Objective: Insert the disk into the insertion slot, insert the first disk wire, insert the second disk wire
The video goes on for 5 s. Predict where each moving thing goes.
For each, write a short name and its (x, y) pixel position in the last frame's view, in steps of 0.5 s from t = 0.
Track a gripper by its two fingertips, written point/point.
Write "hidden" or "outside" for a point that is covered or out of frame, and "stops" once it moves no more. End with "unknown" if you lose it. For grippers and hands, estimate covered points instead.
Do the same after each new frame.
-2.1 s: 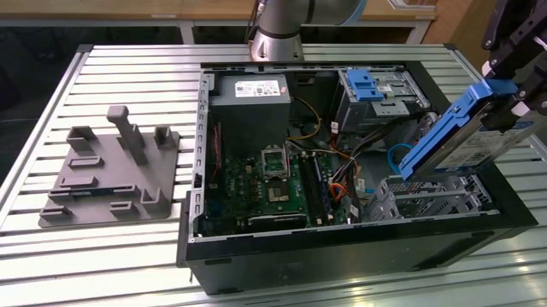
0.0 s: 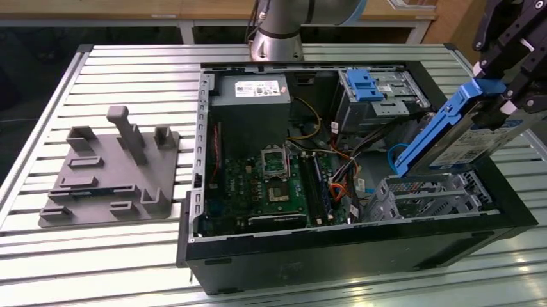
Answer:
gripper: (465, 101)/(479, 120) (465, 101)/(479, 121) (465, 102)/(479, 122) (465, 102)/(479, 122) (464, 103)/(478, 123) (463, 104)/(477, 124) (462, 106)/(476, 125) (462, 107)/(475, 126) (461, 108)/(474, 128) stops

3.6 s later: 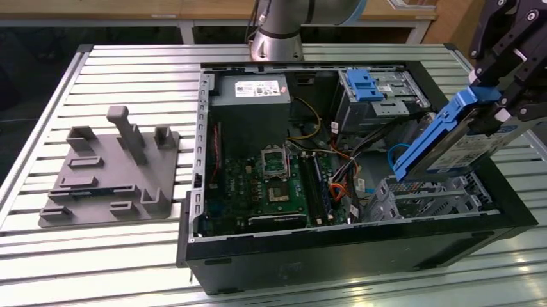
hard disk in blue caddy: (468, 136) (467, 137) (466, 138) (465, 139) (464, 140) (463, 141) (463, 142) stops
gripper: (461, 107)/(475, 127) (461, 109)/(474, 128) (460, 110)/(473, 129) (459, 111)/(472, 131) (458, 113)/(471, 132) (457, 114)/(470, 134) (456, 116)/(469, 135) (456, 117)/(469, 137) (455, 119)/(468, 138) stops

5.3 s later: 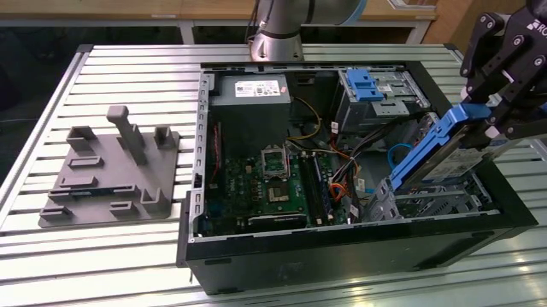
hard disk in blue caddy: (461, 147) (460, 148) (459, 149) (459, 149) (458, 150) (457, 150) (456, 150) (456, 150) (456, 151) (454, 153) (452, 156)
gripper: (454, 122)/(467, 142) (454, 124)/(466, 143) (452, 125)/(465, 145) (451, 127)/(463, 147) (450, 128)/(462, 148) (449, 128)/(461, 148) (448, 127)/(460, 147) (449, 127)/(461, 146) (449, 128)/(460, 147) (447, 130)/(459, 150) (444, 135)/(455, 154)

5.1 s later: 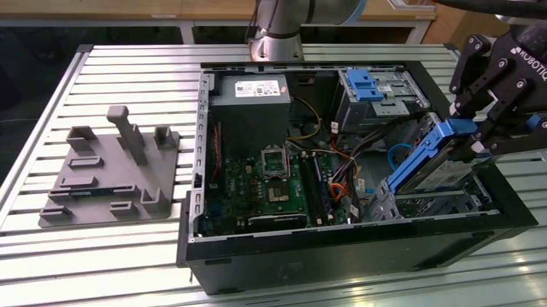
hard disk in blue caddy: (451, 157) (448, 161) (445, 164) (443, 168) (434, 175) (424, 183) (413, 194) (409, 199) stops
gripper: (443, 136)/(455, 155) (441, 140)/(451, 160) (438, 145)/(448, 164) (435, 150)/(445, 169) (432, 154)/(442, 173) (429, 148)/(445, 178) (429, 147)/(446, 179) (429, 147)/(446, 179) (429, 147)/(446, 179) (430, 148)/(447, 180) (434, 148)/(450, 180)

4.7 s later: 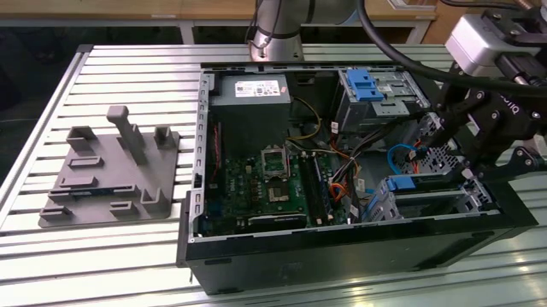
gripper: (432, 148)/(449, 180) (433, 148)/(449, 180) (428, 143)/(443, 172) (427, 143)/(443, 171) (424, 140)/(442, 165) (423, 140)/(435, 156) (422, 137)/(431, 149) (428, 137)/(438, 148) stops

